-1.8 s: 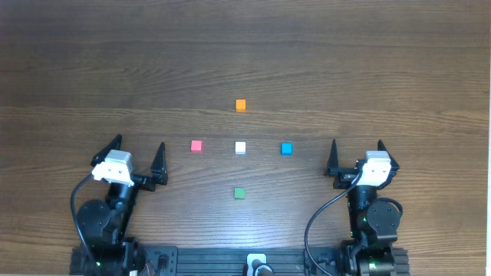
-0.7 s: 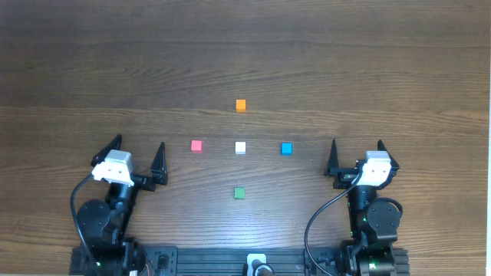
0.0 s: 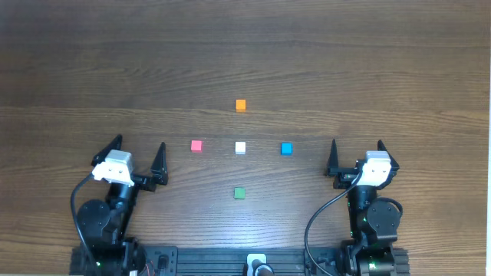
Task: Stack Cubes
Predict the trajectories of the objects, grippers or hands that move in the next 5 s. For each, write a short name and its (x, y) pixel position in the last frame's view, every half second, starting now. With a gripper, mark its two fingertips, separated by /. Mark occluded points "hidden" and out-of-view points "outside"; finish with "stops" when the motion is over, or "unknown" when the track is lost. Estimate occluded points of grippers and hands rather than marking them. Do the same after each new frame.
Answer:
robot's left gripper: (122, 136)/(162, 144) (135, 122)/(171, 128) (175, 123)/(210, 124) (179, 140)/(213, 139) (180, 145)/(212, 143) (185, 143)/(211, 142) (191, 146)/(210, 146) (194, 147)/(206, 147) (196, 147)/(203, 147) (218, 133)/(225, 133) (235, 143)/(243, 143)

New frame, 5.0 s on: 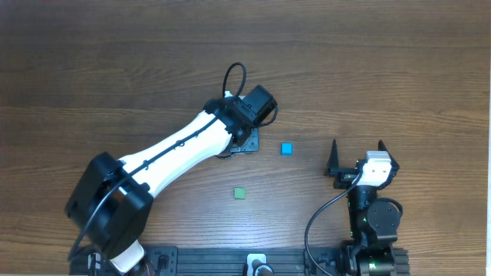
robot's left gripper: (235, 143)/(243, 143) (237, 144)/(244, 144) (238, 144)/(245, 144) (238, 144)/(245, 144) (238, 145)/(245, 144) (231, 145)/(252, 144) (234, 97)/(256, 95) (232, 108)/(252, 108) (234, 109)/(251, 109) (237, 109)/(246, 109) (237, 111)/(244, 111)

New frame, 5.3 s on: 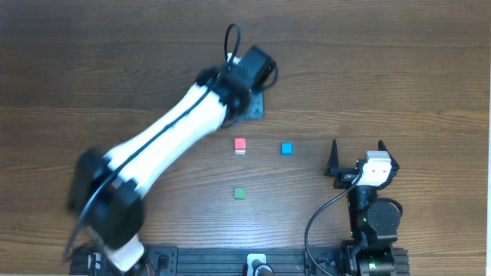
robot's left gripper: (243, 108)/(251, 108) (242, 139)/(249, 139) (240, 144)/(247, 144) (239, 144)/(246, 144) (237, 144)/(244, 143) (237, 144)/(244, 144) (237, 144)/(244, 144) (226, 143)/(258, 141) (175, 85)/(211, 73) (95, 95)/(137, 84) (112, 131)/(153, 133)

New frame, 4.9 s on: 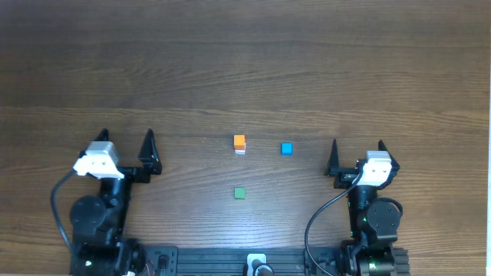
robot's left gripper: (108, 130)/(149, 130) (107, 131)/(148, 133) (116, 136)/(159, 143) stops
robot's right gripper: (336, 142)/(378, 143) (336, 142)/(378, 143) (336, 142)/(378, 143) (336, 142)/(378, 143) (336, 142)/(378, 143) (329, 138)/(362, 134) (310, 133)/(338, 129) (249, 151)/(283, 148) (223, 187)/(260, 182) (223, 199)/(260, 197) (224, 196)/(260, 195)

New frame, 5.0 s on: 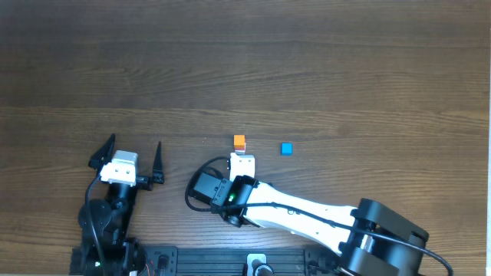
robot's right gripper: (224, 196)/(260, 195) (222, 189)/(257, 187) (222, 189)/(255, 187) (221, 193)/(253, 191) (227, 196)/(251, 194) (231, 197)/(248, 196) (235, 197)/(244, 197) (237, 196)/(241, 196) (244, 167)/(249, 167) (239, 134)/(244, 134) (237, 139)/(242, 138)

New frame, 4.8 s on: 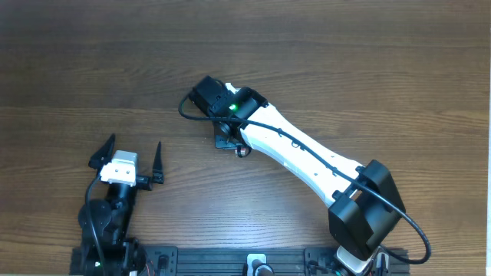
robot's right gripper: (237, 138)/(243, 137) (237, 140)/(242, 140) (238, 141)/(243, 141) (238, 142)/(243, 141) (229, 142)/(250, 141) (220, 141)/(257, 139) (250, 118)/(291, 119) (269, 140)/(305, 139) (273, 151)/(302, 148) (276, 149)/(297, 150) (281, 150)/(292, 151)

